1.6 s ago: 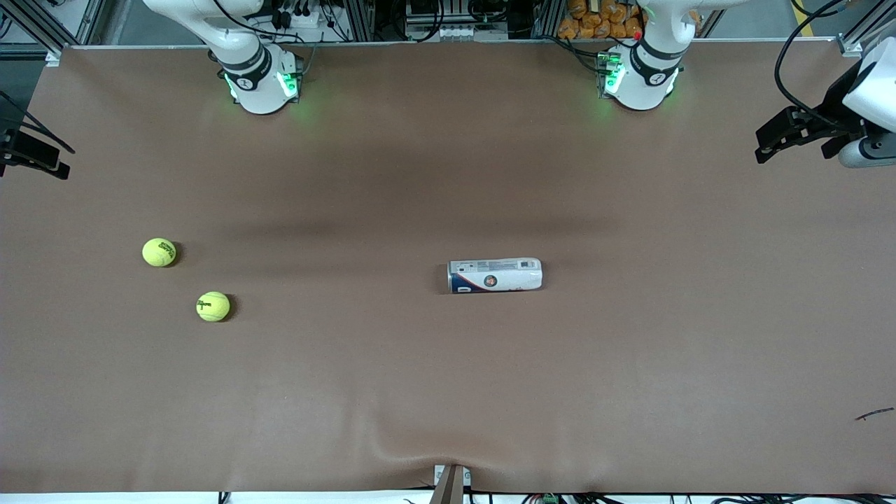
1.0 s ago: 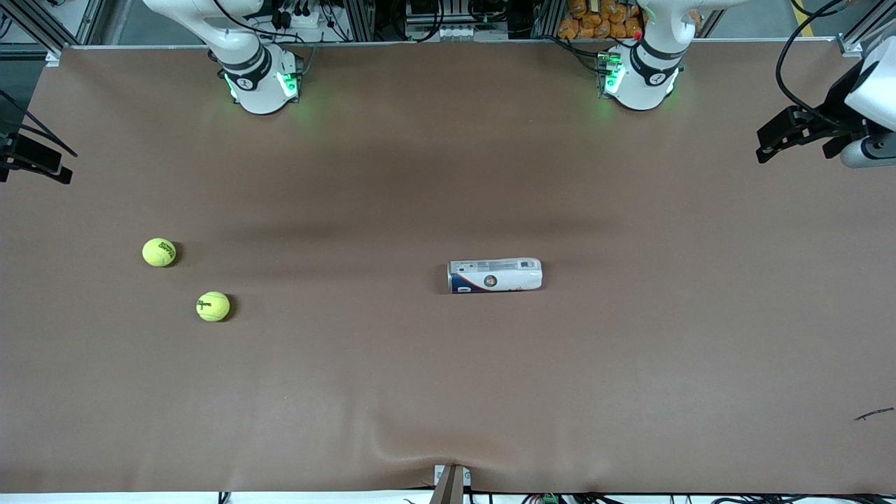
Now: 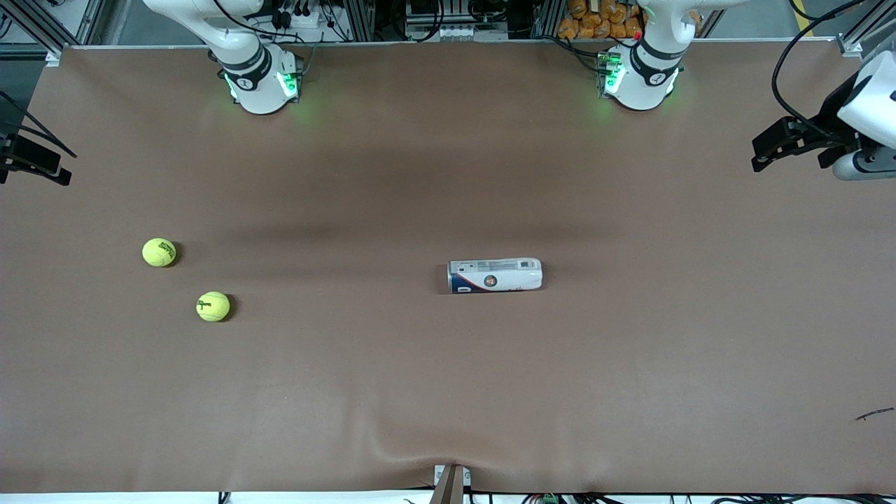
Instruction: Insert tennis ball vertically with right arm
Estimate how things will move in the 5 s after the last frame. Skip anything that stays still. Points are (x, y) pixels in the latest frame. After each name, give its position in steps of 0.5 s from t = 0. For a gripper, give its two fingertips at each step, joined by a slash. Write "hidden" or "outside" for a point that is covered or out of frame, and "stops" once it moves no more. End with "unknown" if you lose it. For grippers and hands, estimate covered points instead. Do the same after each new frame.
robot's left gripper: (757, 167)/(818, 162) (747, 165)/(809, 162) (733, 169)/(794, 167) (689, 170)/(748, 174) (609, 179)/(663, 191) (532, 195)/(573, 216) (501, 197)/(526, 224) (499, 224)/(509, 259) (497, 230)/(500, 266) (499, 240)/(503, 276) (496, 247)/(498, 282)

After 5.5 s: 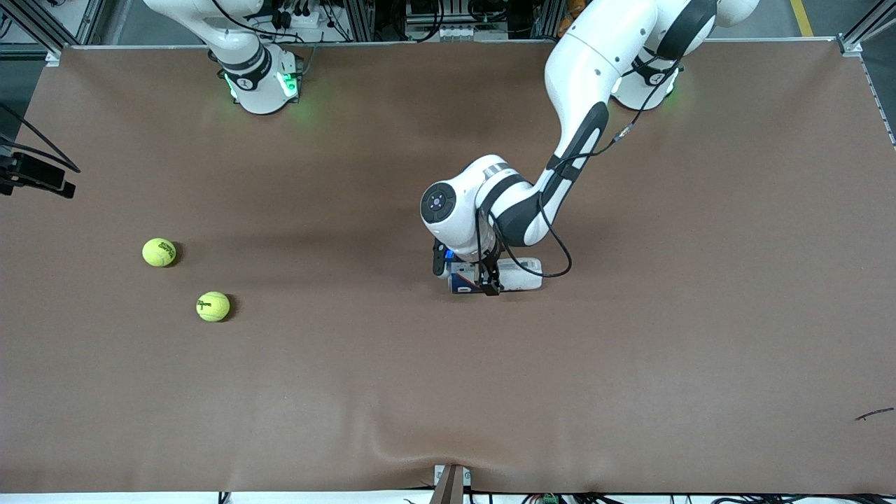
white and blue tennis ball can: (494, 276) (494, 270) (494, 272) (494, 270) (494, 270) (465, 276) (427, 284) (389, 292) stops
yellow tennis ball: (213, 305) (213, 305) (213, 305) (213, 305) (213, 305) (213, 305) (213, 305) (213, 305) (210, 310) (208, 315) (247, 305)
robot's left gripper: (501, 252)/(500, 287) (502, 252)/(501, 286) (504, 253)/(503, 287) (507, 254)/(505, 288) (508, 259)/(507, 284) (497, 260)/(497, 286) (435, 275)/(439, 299) (393, 293)/(405, 318) (366, 291)/(382, 315) (375, 291)/(391, 314) (380, 290)/(396, 312)
robot's right gripper: (15, 190)/(72, 193) (74, 235)/(127, 233) (119, 324)/(169, 320) (147, 319)/(191, 317) (177, 334)/(216, 332) (190, 314)/(228, 312) (194, 309)/(230, 307) (200, 309)/(226, 307) (190, 322)/(218, 320) (180, 329)/(209, 328) (229, 309)/(257, 315)

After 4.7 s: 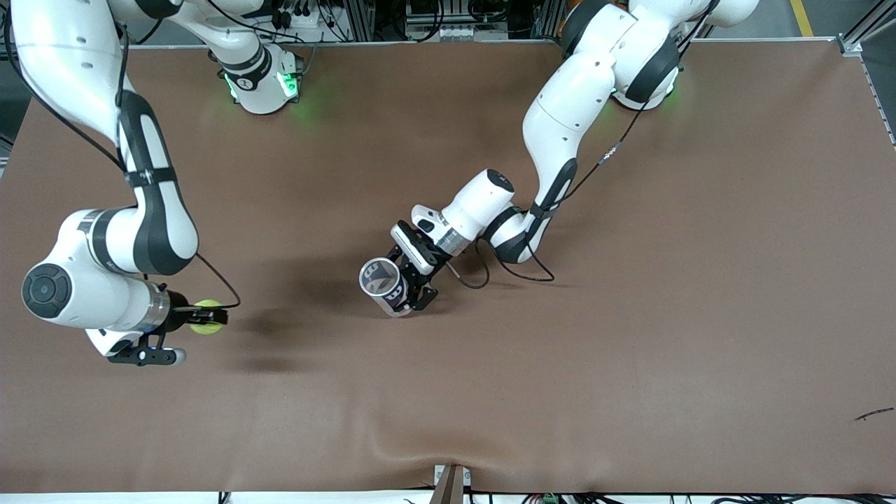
yellow tennis ball: (207, 316) (266, 300) (325, 284) (374, 271) (378, 274) stops
robot's right gripper: (194, 320)/(222, 321) (259, 302)/(287, 311) (338, 275)/(365, 290) (363, 263)/(388, 280) (347, 266)/(382, 290) (229, 293)/(269, 310) (149, 279)/(187, 288) (136, 255)/(172, 261) (138, 240)/(172, 244) (140, 243)/(174, 248) (147, 246)/(170, 249)

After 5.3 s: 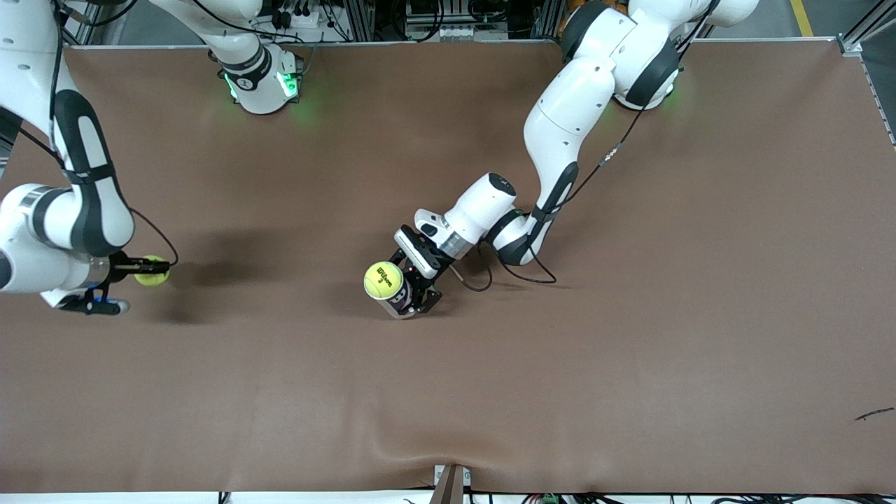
yellow tennis ball: (151, 270) (217, 288) (320, 272) (367, 276) (375, 279) (382, 282) (389, 284) stops
robot's left gripper: (382, 292)/(399, 315) (382, 292)/(399, 316) (382, 292)/(398, 316) (382, 293)/(399, 316) (382, 293)/(399, 316) (382, 293)/(399, 316) (382, 292)/(400, 317) (384, 287)/(406, 316) (390, 278)/(413, 305) (408, 283)/(433, 309) (439, 283)/(467, 308)
robot's right gripper: (140, 262)/(165, 265) (206, 277)/(232, 285) (316, 257)/(341, 273) (364, 260)/(387, 278) (374, 265)/(396, 283) (359, 265)/(392, 290) (351, 269)/(386, 293) (274, 286)/(315, 301) (201, 258)/(242, 267) (113, 207)/(159, 206) (36, 175)/(90, 173)

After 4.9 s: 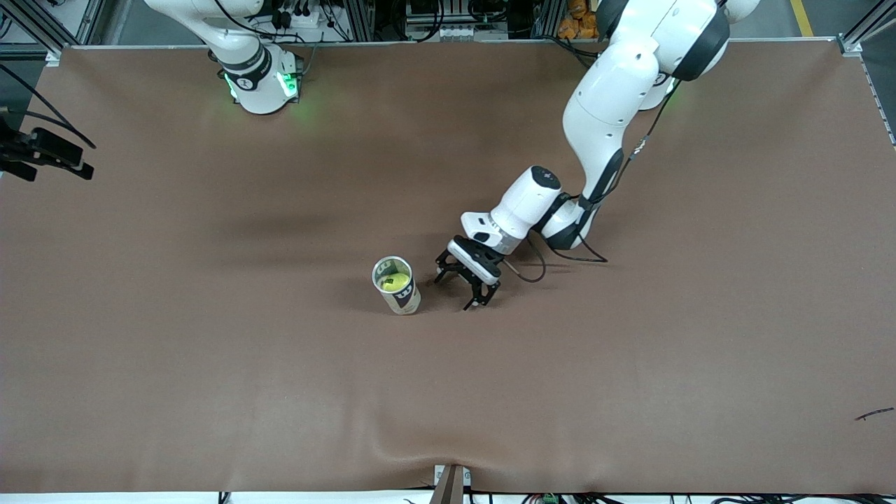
robot's left gripper: (436, 284)/(464, 308) (475, 307)/(507, 328) (527, 344)/(566, 359) (575, 353)/(618, 363) (648, 331)/(699, 337) (737, 283)/(797, 282) (804, 217)/(870, 209) (811, 178)/(875, 170) (800, 135)/(863, 127) (783, 121)/(848, 119) (766, 125)/(831, 125)
robot's right gripper: (38, 176)/(91, 174) (42, 159)/(97, 154) (24, 155)/(83, 150) (15, 158)/(76, 153) outside/(42, 152) (4, 148)/(62, 151) (22, 138)/(79, 140) (23, 137)/(80, 140) (17, 136)/(75, 140) stops

